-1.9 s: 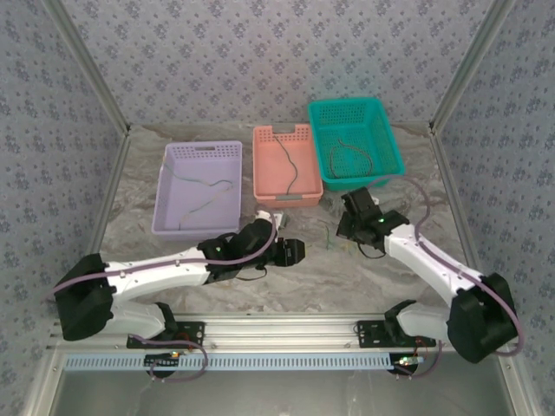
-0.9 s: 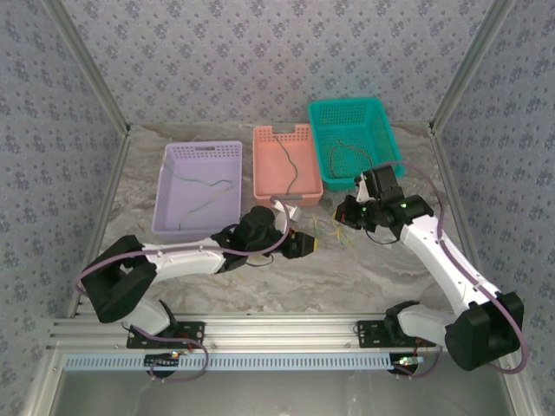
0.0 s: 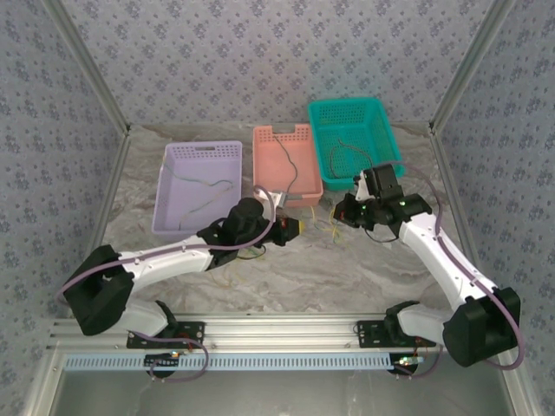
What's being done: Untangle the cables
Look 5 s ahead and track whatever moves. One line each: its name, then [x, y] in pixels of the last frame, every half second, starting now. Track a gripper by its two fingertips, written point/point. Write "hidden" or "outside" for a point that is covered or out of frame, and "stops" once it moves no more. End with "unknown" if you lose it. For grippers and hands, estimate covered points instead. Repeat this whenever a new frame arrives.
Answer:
yellow-green cable: [324, 223] [306, 221] [290, 205] [287, 204] [281, 199] [270, 189] [193, 152] [220, 165] [247, 179] [258, 185] [259, 185]
robot's left gripper: [301, 224]/[301, 224] [291, 223]/[291, 223] [277, 210]/[277, 210] [273, 212]/[273, 212] [271, 210]/[271, 210] [248, 192]/[248, 192] [185, 160]/[185, 160] [191, 156]/[191, 156] [233, 179]/[233, 179] [237, 181]/[237, 181] [238, 182]/[238, 182]
robot's right gripper: [335, 215]/[336, 215] [331, 212]/[343, 217] [320, 237]/[331, 238] [295, 231]/[305, 229] [295, 223]/[295, 223] [316, 216]/[316, 216] [336, 216]/[336, 216] [325, 211]/[334, 212] [267, 169]/[279, 179] [266, 179]/[277, 187] [270, 178]/[279, 185]

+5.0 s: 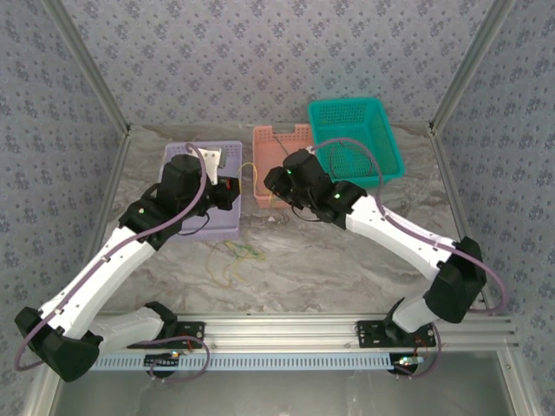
yellow-green cable: [259, 185] [261, 184] [269, 177] [292, 166] [319, 163] [323, 154] [289, 151] [263, 153] [251, 150] [248, 158] [255, 156]
robot's left gripper: [238, 182]/[238, 182] [234, 178]/[234, 178] [253, 187]/[253, 187] [277, 216]/[277, 216] [299, 237]/[299, 237] [276, 223]/[295, 232] [235, 164]/[252, 152] [248, 129]/[252, 116] [260, 87]/[260, 87] [220, 108]/[250, 109] [234, 162]/[257, 170]
robot's right gripper: [270, 178]/[279, 185] [268, 180]/[268, 180] [272, 166]/[272, 166] [298, 124]/[299, 124] [349, 97]/[349, 97] [350, 92]/[350, 92] [304, 116]/[305, 116] [261, 140]/[262, 140] [246, 122]/[246, 122] [239, 135]/[240, 135] [252, 126]/[252, 126]

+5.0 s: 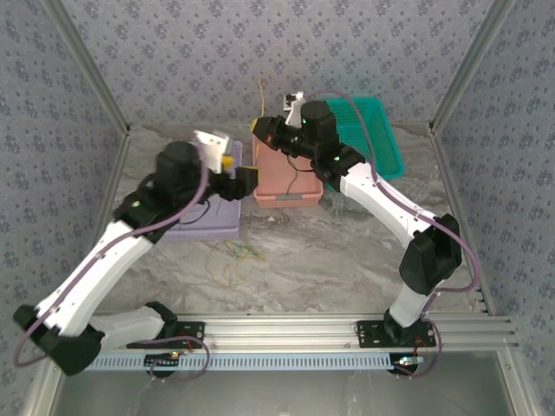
yellow-green cable: [255, 156] [257, 156] [247, 157] [210, 167] [209, 182] [211, 184] stops
yellow-green cable: [238, 255] [238, 255] [238, 255] [238, 255] [238, 255] [238, 255] [238, 255] [238, 255] [239, 254] [243, 248] [247, 242]
thin yellow cable: [226, 266] [226, 266] [226, 266] [226, 266] [226, 266] [226, 266] [226, 266] [226, 266] [228, 266] [237, 263] [246, 260]
robot's left gripper: [233, 161]/[257, 170] [254, 166]/[254, 166] [247, 164]/[247, 164] [212, 154]/[212, 154] [211, 179]/[211, 179] [217, 190]/[218, 191] [196, 158]/[221, 158] [200, 250]/[211, 247] [208, 258]/[224, 250] [225, 252]/[236, 245] [242, 247]/[242, 247]
robot's right gripper: [252, 126]/[252, 126] [251, 131]/[251, 131] [251, 129]/[258, 137] [295, 140]/[308, 147] [301, 177]/[316, 181] [301, 179]/[315, 183] [295, 185]/[311, 189] [256, 246]/[271, 245] [245, 246]/[257, 241] [251, 252]/[261, 247] [267, 256]/[267, 256]

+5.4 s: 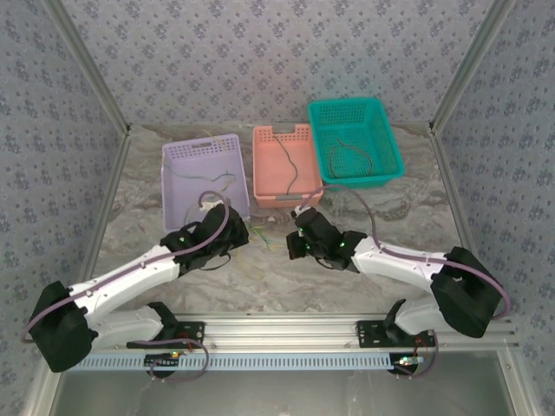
yellow-green cable: [251, 237] [247, 242] [224, 225] [193, 212] [245, 213] [263, 210] [266, 208] [270, 206] [276, 208] [278, 213] [272, 212]
thin yellow cable: [253, 257] [259, 258] [326, 249] [340, 248] [334, 253] [323, 261] stops
robot's left gripper: [243, 229]/[243, 229] [238, 241]/[238, 241] [216, 218]/[216, 218] [179, 210]/[179, 210] [235, 204]/[235, 204] [255, 201]/[255, 201] [263, 201]/[263, 201] [266, 200]/[266, 200] [275, 199]/[275, 199] [277, 205]/[277, 205] [264, 197]/[264, 197]
robot's right gripper: [289, 240]/[290, 240] [290, 242]/[291, 242] [370, 214]/[371, 214] [374, 218]/[375, 218] [353, 216]/[354, 217] [333, 209]/[341, 212] [291, 212]/[299, 212] [283, 210]/[291, 209] [289, 215]/[295, 209] [284, 215]/[287, 212] [297, 211]/[297, 211]

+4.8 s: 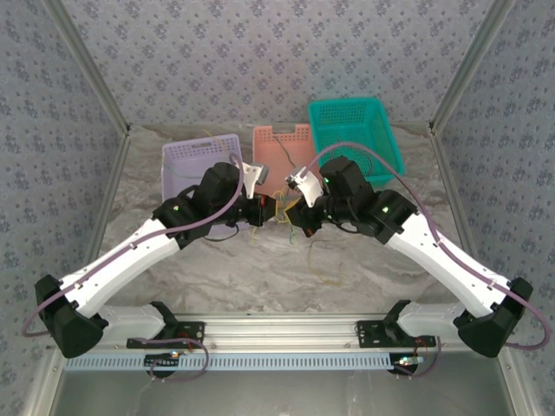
yellow-green cable: [278, 214] [263, 208] [274, 192] [277, 205] [284, 206] [285, 207] [284, 196] [280, 204] [279, 218] [278, 221] [276, 223]
robot's left gripper: [276, 205]/[276, 205] [252, 204]/[252, 204] [265, 189]/[265, 189] [272, 199]/[272, 199] [273, 201]/[273, 201] [269, 205]/[269, 205] [261, 205]/[261, 204] [228, 195]/[245, 186] [243, 206]/[261, 200] [251, 210]/[261, 205] [257, 205]/[257, 205]
robot's right gripper: [286, 213]/[287, 212] [310, 213]/[311, 213] [287, 209]/[302, 195] [278, 216]/[287, 198] [281, 205]/[282, 204] [312, 196]/[312, 195] [313, 195]/[313, 195] [302, 188]/[302, 188] [298, 199]/[299, 199] [294, 202]/[295, 202] [294, 203]/[294, 202]

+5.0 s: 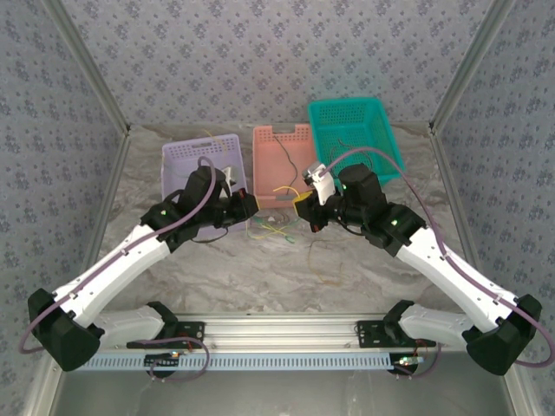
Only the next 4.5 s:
yellow-green cable: [276, 223] [261, 204] [275, 195] [265, 189] [248, 183] [222, 179] [228, 183] [229, 185] [226, 191] [225, 192]
purple basket: [205, 186] [205, 186] [205, 186] [205, 186] [205, 186] [206, 186] [214, 184] stops
robot's left gripper: [257, 205]/[257, 205] [229, 150]/[229, 150] [163, 131]/[163, 131] [201, 228]/[201, 228] [195, 229]/[195, 229] [180, 215]/[180, 215] [184, 214]/[184, 214] [181, 209]/[182, 208] [181, 213]/[194, 205] [189, 205]/[197, 200]
robot's right gripper: [294, 203]/[294, 202] [295, 209]/[296, 208] [336, 202]/[337, 202] [385, 136]/[386, 136] [272, 95]/[273, 96] [212, 135]/[212, 135] [211, 145]/[214, 145] [210, 149]/[227, 149] [211, 147]/[232, 146] [226, 134]/[250, 132]

